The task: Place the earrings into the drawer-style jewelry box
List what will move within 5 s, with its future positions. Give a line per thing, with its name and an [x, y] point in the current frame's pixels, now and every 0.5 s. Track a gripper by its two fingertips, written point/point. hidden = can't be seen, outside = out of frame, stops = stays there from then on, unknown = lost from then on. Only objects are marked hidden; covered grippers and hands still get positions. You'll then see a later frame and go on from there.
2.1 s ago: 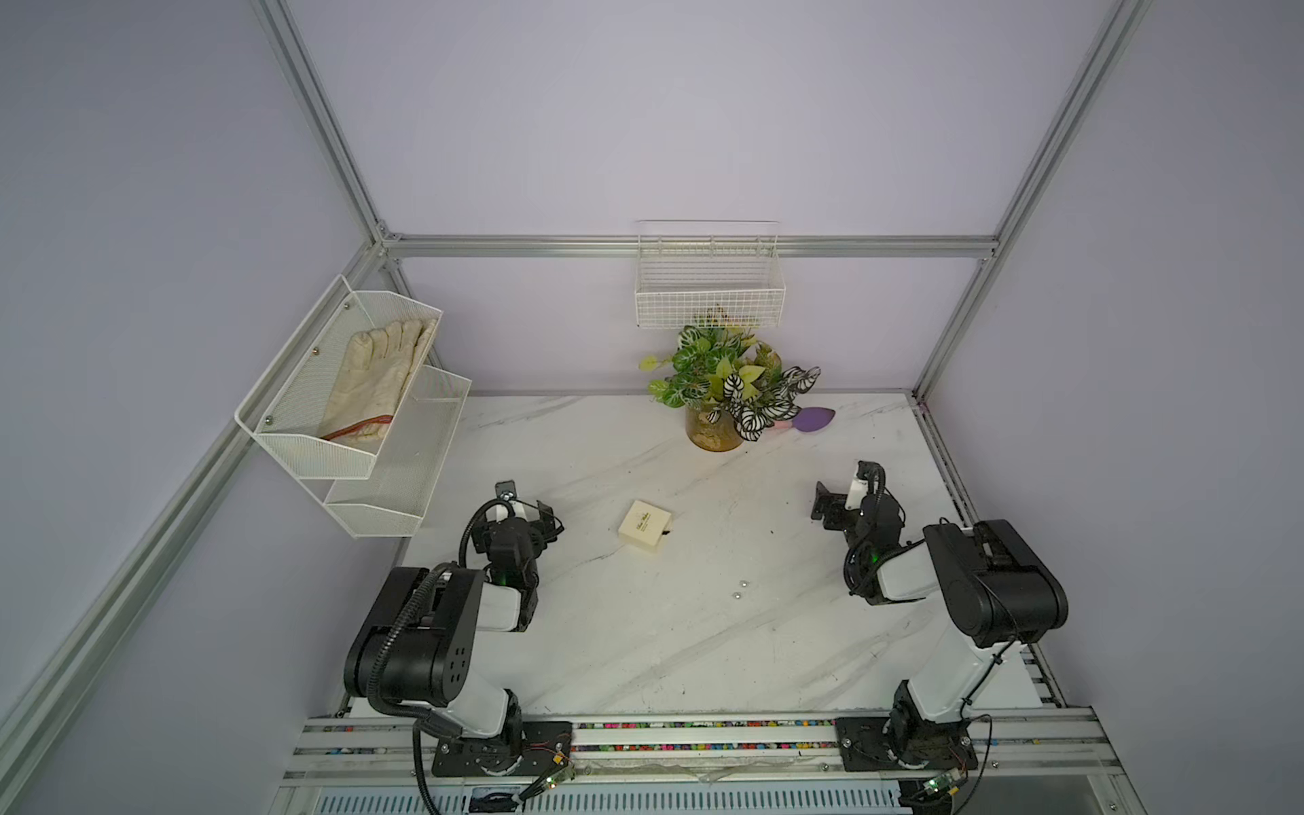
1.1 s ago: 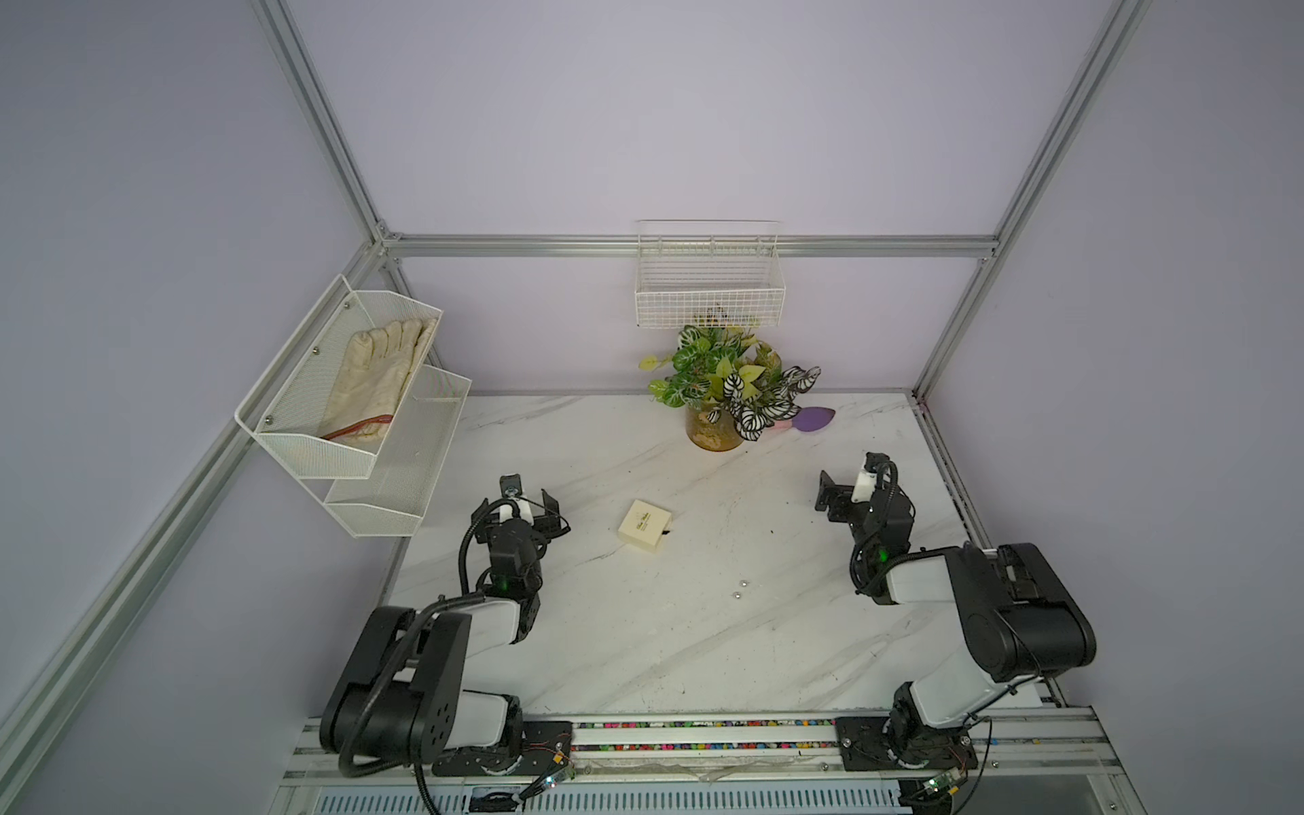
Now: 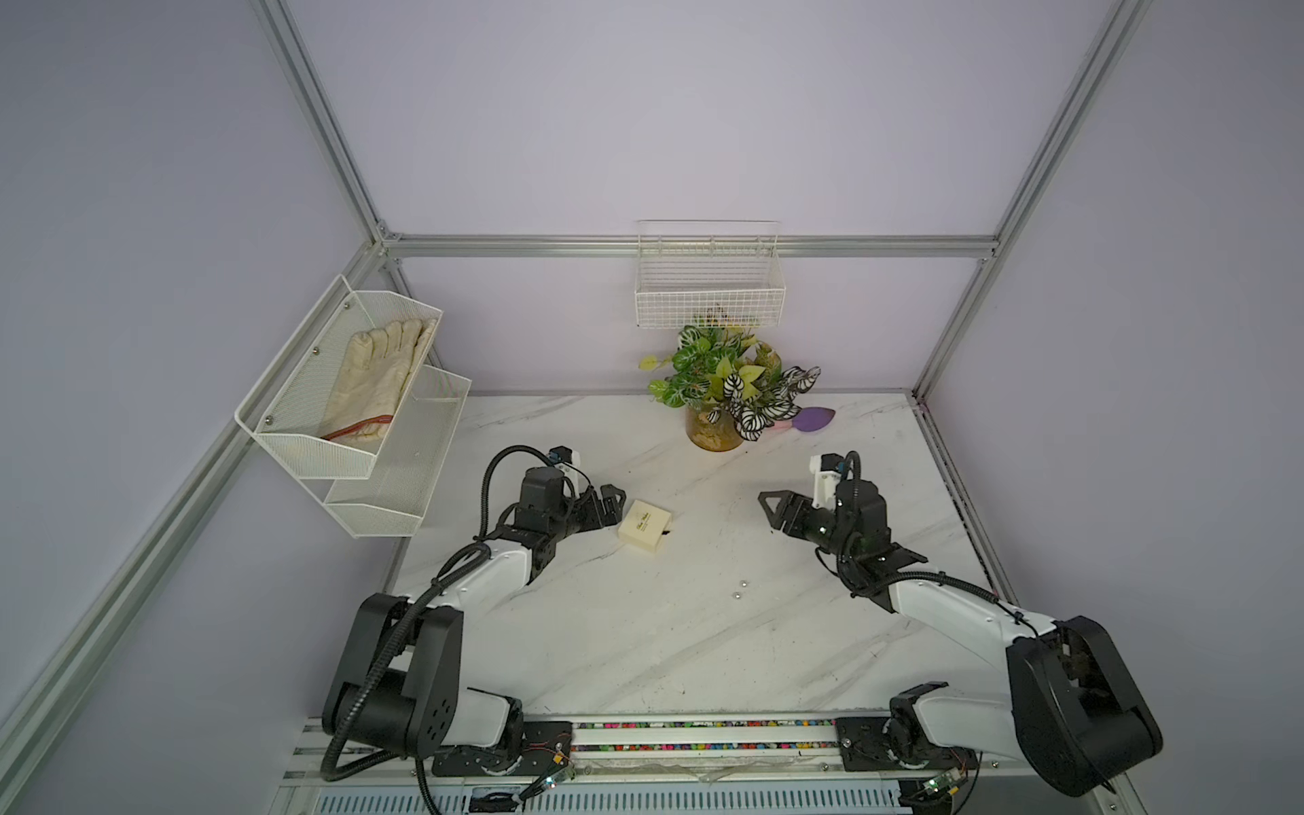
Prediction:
robot's left gripper: [583, 504]/[624, 495] [619, 509]/[643, 503] stops
robot's right gripper: [761, 496]/[782, 503] [690, 537]/[703, 541] [674, 534]/[683, 540] [669, 529]/[678, 535] [665, 526]/[673, 531] [665, 529]/[671, 533] [662, 528]/[667, 532] [661, 529]/[662, 530] [667, 531]/[668, 532] [682, 538]/[683, 538] [694, 542]/[695, 542]

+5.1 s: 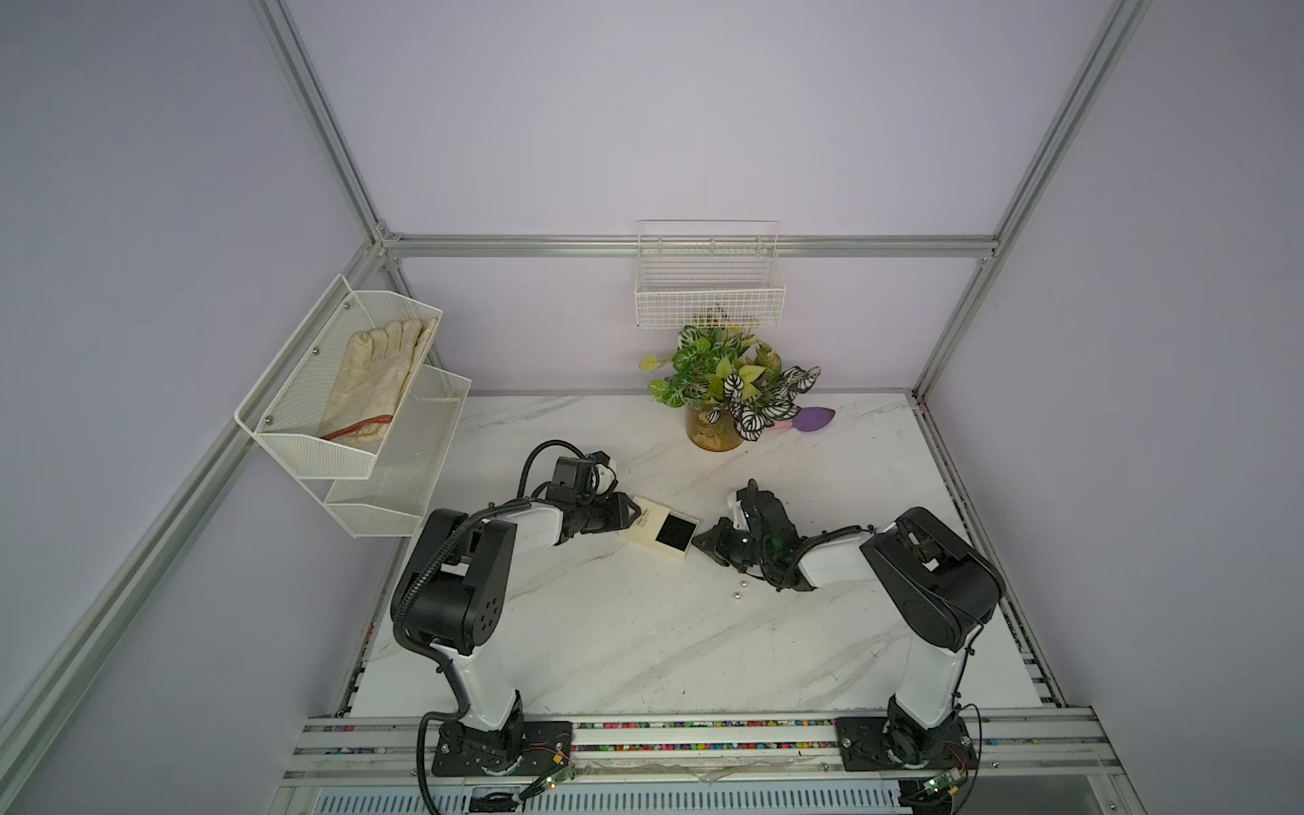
robot's left gripper: [627, 515]/[640, 512] [622, 518]/[644, 513] [615, 502]/[649, 495] [619, 476]/[661, 477] [619, 477]/[661, 478] stops
robot's right gripper: [694, 542]/[695, 543] [691, 538]/[700, 545] [709, 528]/[720, 532] [727, 584]/[741, 582] [731, 596]/[746, 594] [728, 600]/[745, 597] [721, 594]/[738, 591] [721, 597]/[736, 593] [719, 601]/[733, 597] stops

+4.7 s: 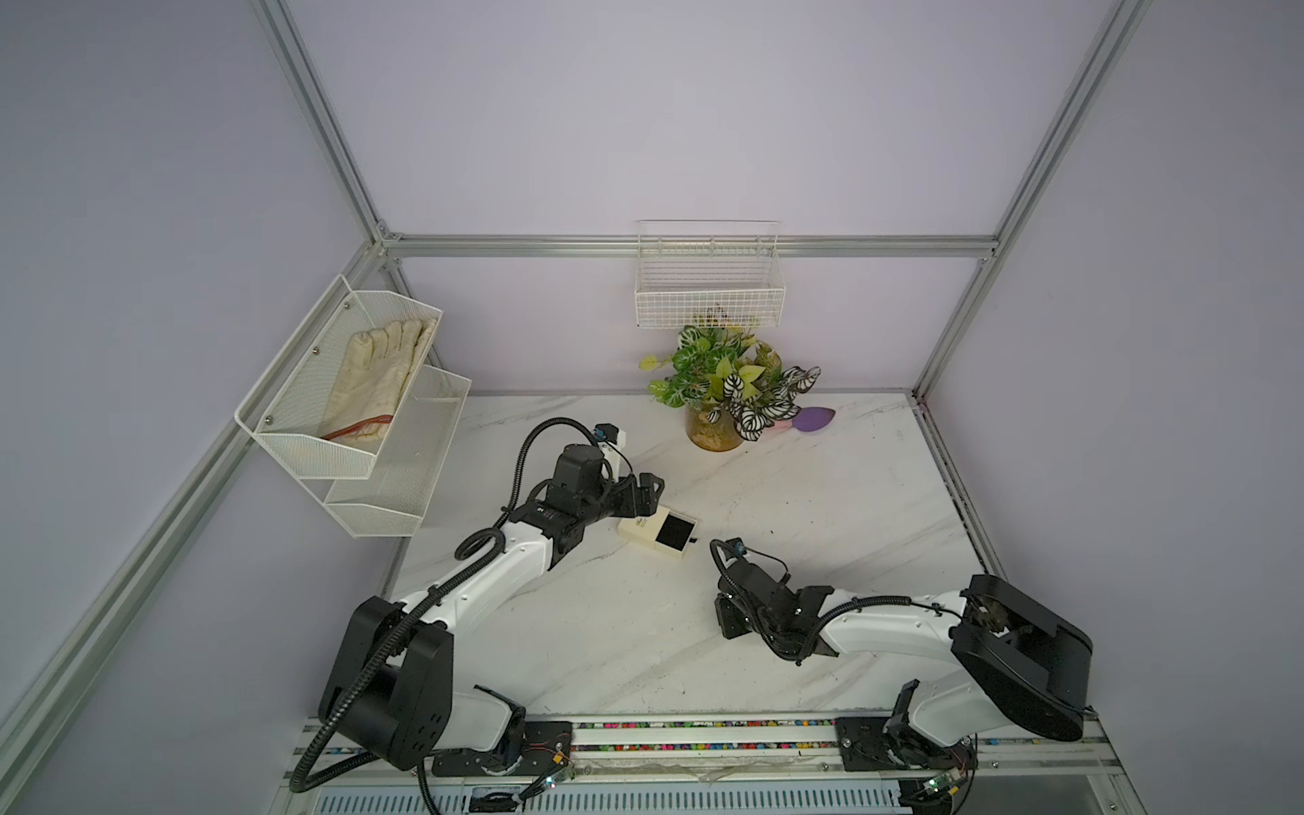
robot's left gripper: [622, 483]/[663, 484] [624, 488]/[664, 489] [624, 488]/[664, 489] [624, 488]/[664, 489] [624, 489]/[664, 489] [624, 489]/[664, 489] [624, 489]/[664, 489] [622, 494]/[663, 495] [626, 508]/[663, 512] [636, 530]/[667, 536] [643, 535]/[673, 541]
robot's right gripper: [716, 607]/[730, 602] [715, 610]/[728, 606] [715, 616]/[726, 612] [715, 615]/[724, 612] [716, 615]/[723, 613] [720, 618]/[726, 616] [716, 609]/[722, 607] [717, 577]/[723, 577] [700, 575]/[704, 572] [687, 569]/[690, 564] [677, 563]/[679, 558]

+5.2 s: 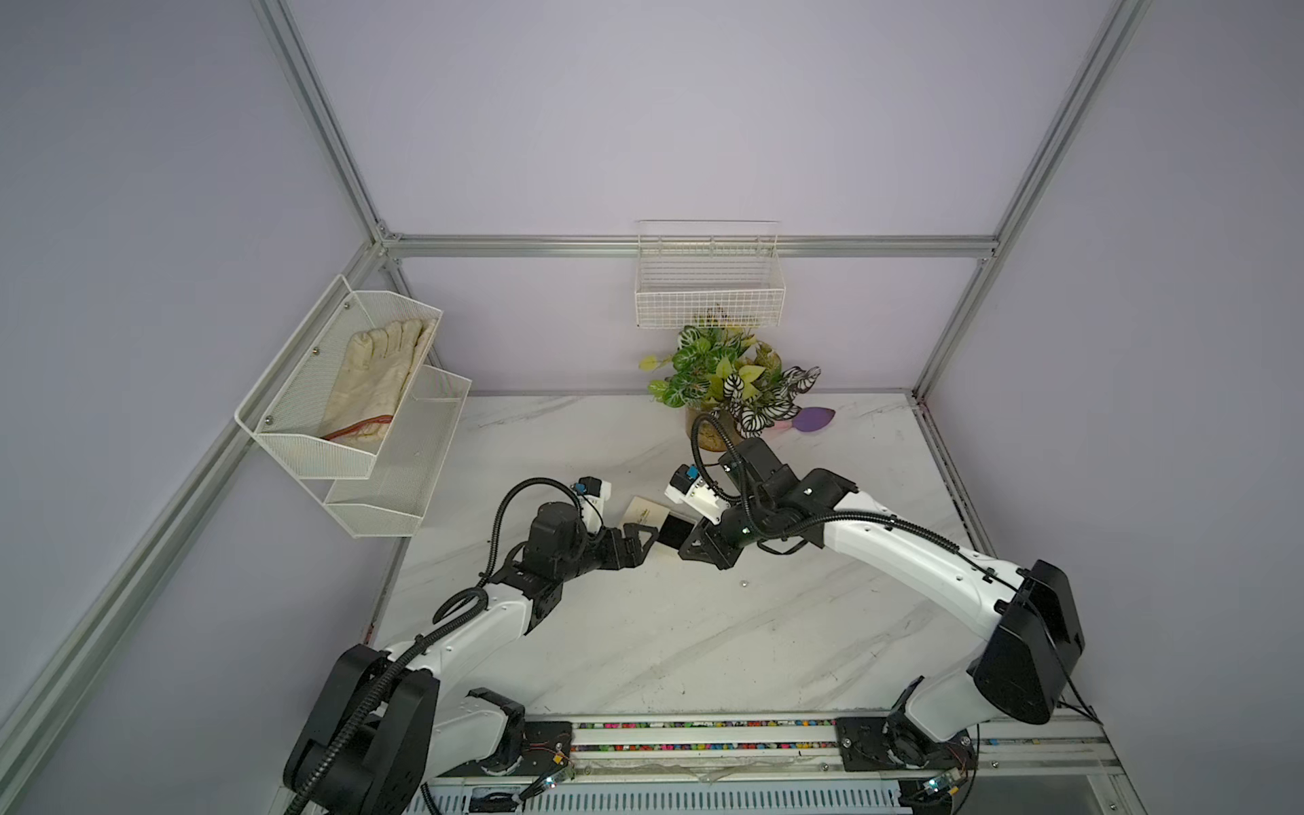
robot's left gripper: [622, 533]/[656, 532] [588, 535]/[622, 523] [600, 526]/[629, 513] [609, 522]/[633, 510] [613, 523]/[632, 514] [619, 521]/[632, 515] [623, 517]/[633, 512] stops
robot's right gripper: [681, 555]/[684, 550] [681, 538]/[686, 535] stops

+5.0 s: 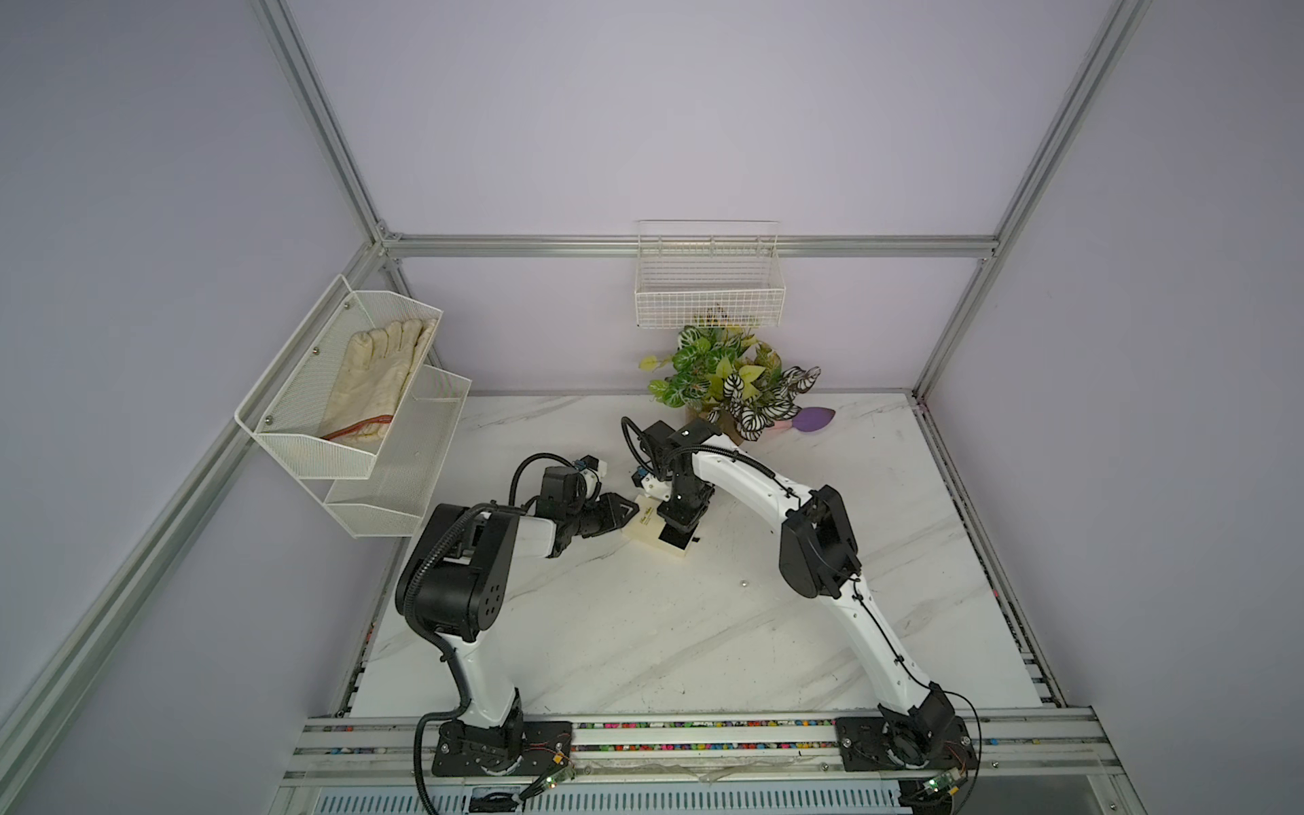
robot's right gripper: [680, 532]/[684, 528] [679, 532]/[684, 526] [672, 535]/[684, 522] [673, 524]/[684, 511] [690, 517]/[693, 515] [691, 521]/[692, 520] [691, 526]/[692, 525] [691, 529]/[692, 527] [692, 522]/[695, 520] [724, 526]/[727, 524] [760, 553]/[768, 552]

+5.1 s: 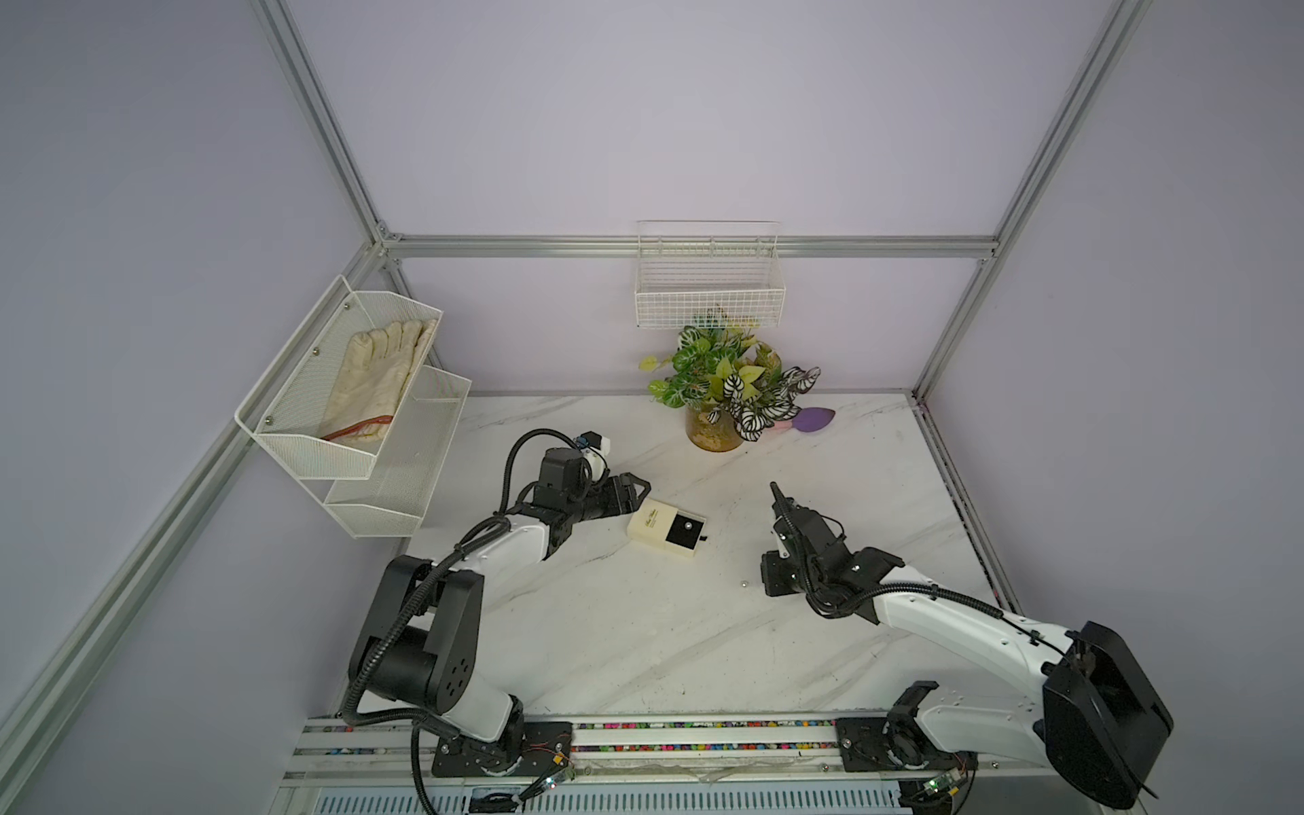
small silver earring: [744, 583] [744, 583] hidden hidden [725, 499] [745, 470] hidden hidden [848, 524] hidden hidden
robot's left gripper: [623, 492]/[649, 486] [628, 498]/[655, 493] [627, 498]/[654, 493] [627, 498]/[654, 493] [627, 498]/[654, 493] [623, 489]/[651, 485] [621, 486]/[650, 483] [626, 489]/[657, 488] [628, 492]/[659, 492] [646, 500]/[677, 505] [652, 509]/[683, 514]
robot's right gripper: [762, 567]/[772, 566] [744, 573]/[764, 573] [734, 581]/[754, 582] [728, 579]/[748, 579] [727, 576]/[746, 576] [764, 516]/[783, 518] [805, 496]/[823, 502] [825, 487]/[842, 495] [839, 487]/[857, 495] [848, 514]/[864, 522] [829, 529]/[842, 534]

